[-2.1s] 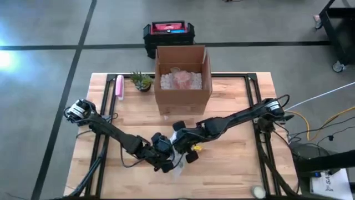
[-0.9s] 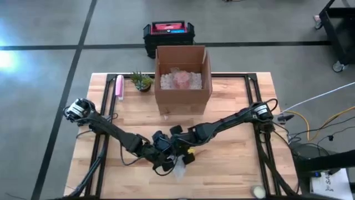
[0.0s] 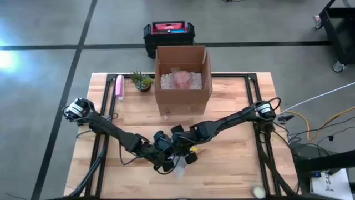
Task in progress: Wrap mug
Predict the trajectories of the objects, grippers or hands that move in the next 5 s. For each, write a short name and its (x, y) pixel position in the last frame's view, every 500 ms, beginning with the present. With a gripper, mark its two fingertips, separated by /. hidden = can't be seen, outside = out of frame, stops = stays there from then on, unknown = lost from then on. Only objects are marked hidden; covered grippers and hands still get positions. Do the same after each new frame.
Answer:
bubble-wrapped mug: (176, 157) (176, 157) (175, 156) (174, 155) (174, 155) (175, 156) (176, 154) (179, 147) (188, 117) (185, 63) (181, 69)
left gripper: (175, 154)/(173, 158) (173, 154)/(172, 157) (172, 154)/(170, 157) (170, 155)/(168, 158) (169, 156)/(167, 159) (169, 155)/(168, 159) (169, 155)/(167, 159) (169, 155)/(166, 160) (169, 155)/(166, 160) (170, 154)/(169, 157) (170, 154)/(169, 156)
right gripper: (170, 149)/(175, 156) (172, 148)/(177, 154) (173, 147)/(177, 153) (169, 151)/(173, 157) (171, 149)/(176, 156) (175, 147)/(180, 157) (175, 150)/(179, 160) (178, 149)/(181, 154) (191, 117)/(193, 124) (189, 67)/(190, 74) (184, 74)/(187, 79)

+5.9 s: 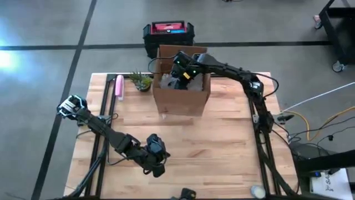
left gripper: (170, 154)/(169, 156) (170, 152)/(169, 154) (170, 151)/(169, 152) (165, 141)/(164, 143) (160, 132)/(160, 134) (154, 126)/(154, 128) (148, 121)/(148, 122) (142, 115)/(141, 117) (141, 113)/(141, 114) stops
right gripper: (175, 85)/(183, 88) (187, 76)/(191, 81) (199, 66)/(200, 74) (211, 89)/(212, 94) (224, 112)/(224, 114) (223, 116)/(224, 117) (223, 119)/(224, 121) (223, 122)/(224, 124) (222, 121)/(222, 123) (222, 120)/(222, 121) (223, 118)/(223, 119)

